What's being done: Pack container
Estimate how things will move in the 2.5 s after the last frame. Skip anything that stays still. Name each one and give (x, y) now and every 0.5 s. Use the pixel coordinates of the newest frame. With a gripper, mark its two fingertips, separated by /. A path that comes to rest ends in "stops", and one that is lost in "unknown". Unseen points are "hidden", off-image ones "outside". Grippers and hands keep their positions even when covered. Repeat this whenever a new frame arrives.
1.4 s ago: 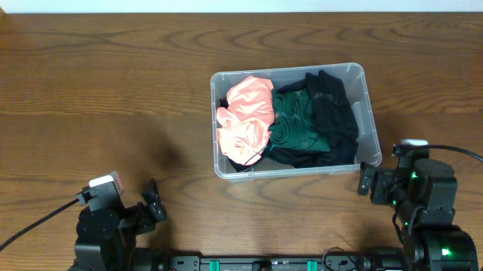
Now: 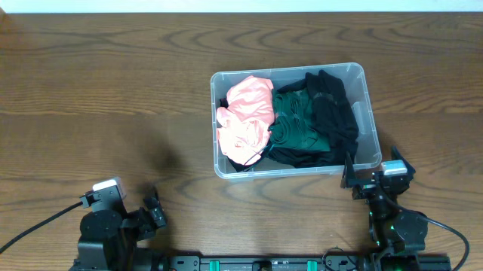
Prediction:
robot's left gripper: (111, 203)/(154, 190) (111, 203)/(154, 190) (111, 203)/(154, 190) (113, 190)/(155, 178) (126, 157)/(163, 149) (125, 157)/(163, 149)

